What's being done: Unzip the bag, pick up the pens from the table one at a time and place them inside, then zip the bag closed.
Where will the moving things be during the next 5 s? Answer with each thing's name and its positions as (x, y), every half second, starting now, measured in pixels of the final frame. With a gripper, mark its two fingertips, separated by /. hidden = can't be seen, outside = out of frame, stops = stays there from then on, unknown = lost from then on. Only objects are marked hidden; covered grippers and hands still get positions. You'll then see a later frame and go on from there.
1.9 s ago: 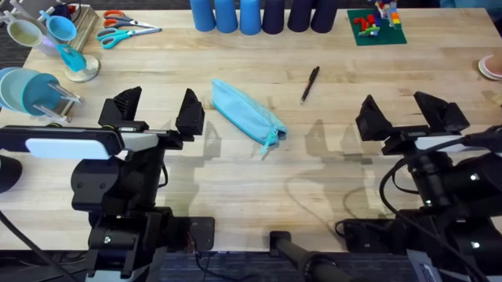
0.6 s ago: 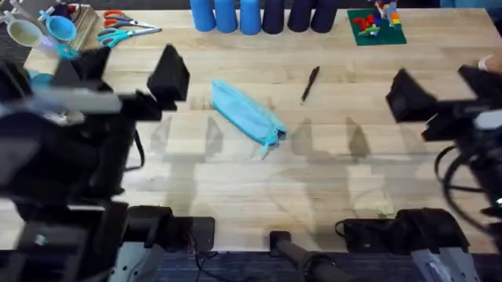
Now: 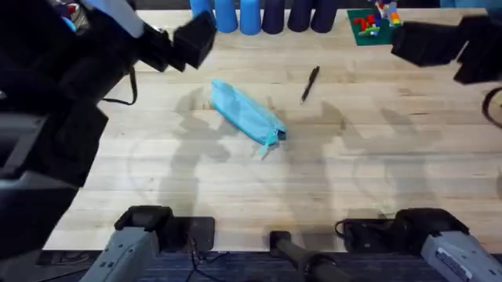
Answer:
robot's left gripper: outside/(204, 10) (200, 12)/(235, 52) (202, 9)/(236, 51) (189, 0)/(218, 38) (200, 27)/(214, 66) (206, 49)/(214, 83) (216, 67)/(220, 99) (221, 71)/(224, 102) (222, 69)/(225, 101) (223, 81)/(224, 88) (224, 86)/(224, 86)
robot's right gripper: (398, 30)/(449, 27) (391, 30)/(437, 30) (392, 25)/(439, 25) (394, 16)/(441, 15) (384, 22)/(429, 23) stops

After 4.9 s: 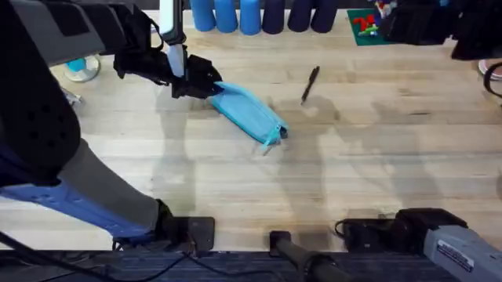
robot's right gripper: (384, 25)/(428, 25) (361, 45)/(398, 53) (336, 74)/(372, 80) (334, 74)/(370, 82) (309, 88)/(344, 93) (283, 106)/(317, 108) (276, 103)/(314, 109) (269, 110)/(309, 117) (267, 120)/(306, 130) (262, 125)/(298, 138) (260, 129)/(293, 144)

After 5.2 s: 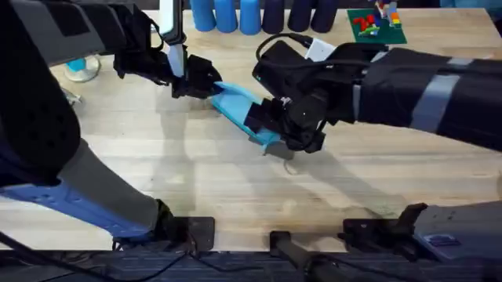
light blue zippered pouch: (249, 113) (249, 113) (249, 111) (250, 109) (250, 107) (250, 107) (250, 106) (251, 105) (251, 103) (248, 91) (247, 84)
robot's right gripper: (260, 131)/(290, 145) (267, 134)/(278, 139) (271, 137)/(272, 137) (275, 132)/(275, 132) (281, 118)/(281, 118) (284, 116)/(284, 116) (282, 113)/(282, 113) (278, 103)/(278, 103) (289, 108)/(289, 108) (269, 80)/(269, 80) (262, 63)/(262, 63)

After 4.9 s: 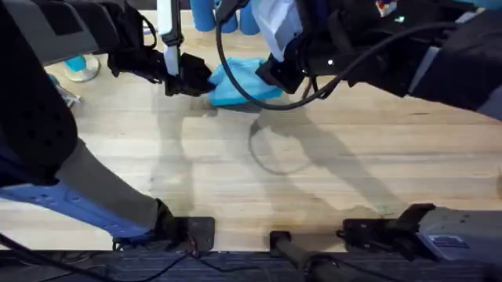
light blue zippered pouch: (246, 82) (252, 90) (255, 93) stops
robot's right gripper: (262, 64)/(262, 64) (263, 67)/(275, 54) (260, 79)/(290, 53) (281, 53)/(323, 35) (296, 57)/(337, 74) (302, 54)/(335, 85) (294, 64)/(326, 92) (292, 72)/(318, 101) (288, 71)/(309, 96) (292, 81)/(303, 93) (297, 86)/(298, 86)

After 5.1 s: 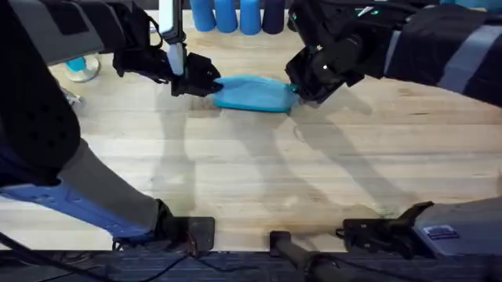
robot's left gripper: (223, 84)/(223, 84) (223, 83)/(223, 83) (222, 83)/(223, 83) (222, 83)/(222, 83) (222, 83)/(222, 84) (222, 84)/(222, 84) (222, 84)/(222, 84) (221, 83)/(221, 83) (222, 83)/(222, 83) (222, 77)/(223, 89) (222, 68)/(224, 100)
robot's right gripper: (297, 86)/(298, 86) (291, 71)/(292, 71) (276, 67)/(276, 67) (263, 66)/(263, 66) (236, 66)/(236, 66) (216, 72)/(216, 72) (208, 80)/(208, 80) (195, 70)/(228, 89) (230, 48)/(263, 69) (236, 39)/(273, 50) (238, 45)/(275, 53)

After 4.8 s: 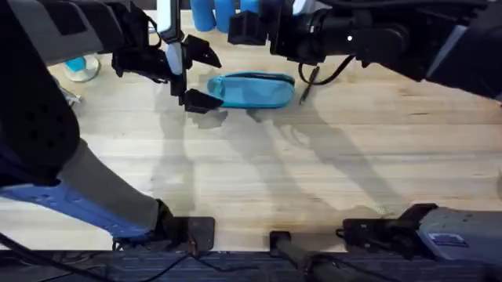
robot's left gripper: (222, 67)/(224, 99) (218, 65)/(220, 100) (189, 45)/(210, 82) (179, 52)/(207, 91) stops
robot's right gripper: (236, 39)/(273, 50) (239, 50)/(276, 53) (239, 55)/(276, 49) (258, 46)/(295, 32) (275, 57)/(308, 28) (295, 46)/(295, 46) (292, 35)/(292, 35) (277, 49)/(277, 49) (276, 62)/(276, 62) (269, 72)/(269, 72) (266, 83)/(266, 83)

